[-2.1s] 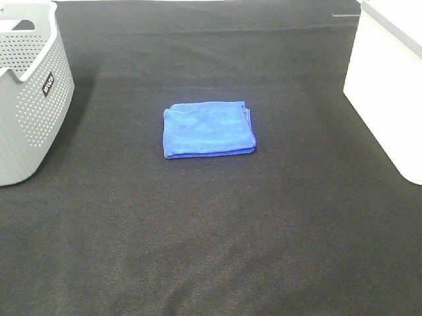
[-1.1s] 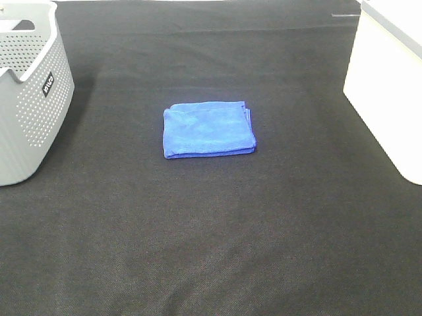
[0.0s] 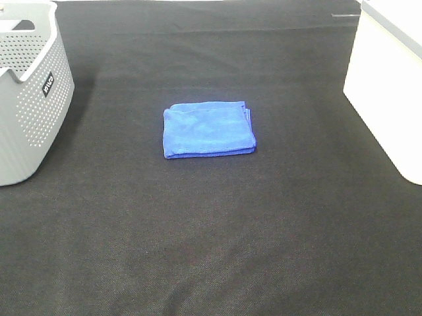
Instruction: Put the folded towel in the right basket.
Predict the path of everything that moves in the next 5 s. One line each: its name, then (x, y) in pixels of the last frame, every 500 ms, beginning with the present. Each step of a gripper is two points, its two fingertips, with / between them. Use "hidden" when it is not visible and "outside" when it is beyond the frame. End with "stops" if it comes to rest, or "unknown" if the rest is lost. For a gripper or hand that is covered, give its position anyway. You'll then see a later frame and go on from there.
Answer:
folded blue towel: (208, 130) (208, 130) (208, 130) (208, 130) (208, 130) (208, 130) (208, 130) (208, 130) (208, 130) (203, 130) (201, 121)
black robot gripper: outside outside outside outside outside (287, 42)/(346, 63) (238, 92)/(281, 110) (235, 107)/(273, 122) (229, 111)/(263, 126) (211, 122)/(232, 129) (198, 117)/(209, 117)

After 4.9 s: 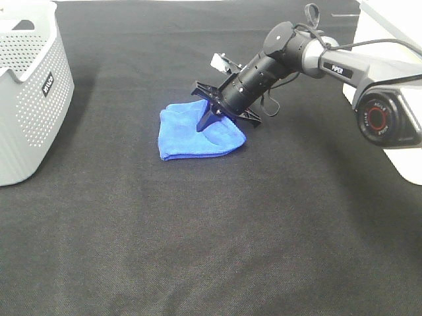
folded blue towel: (199, 131) (206, 95) (278, 1) hidden hidden hidden hidden hidden hidden hidden hidden
black robot gripper: (198, 130)/(210, 130) (197, 79)/(207, 81) outside outside outside outside outside outside outside outside outside

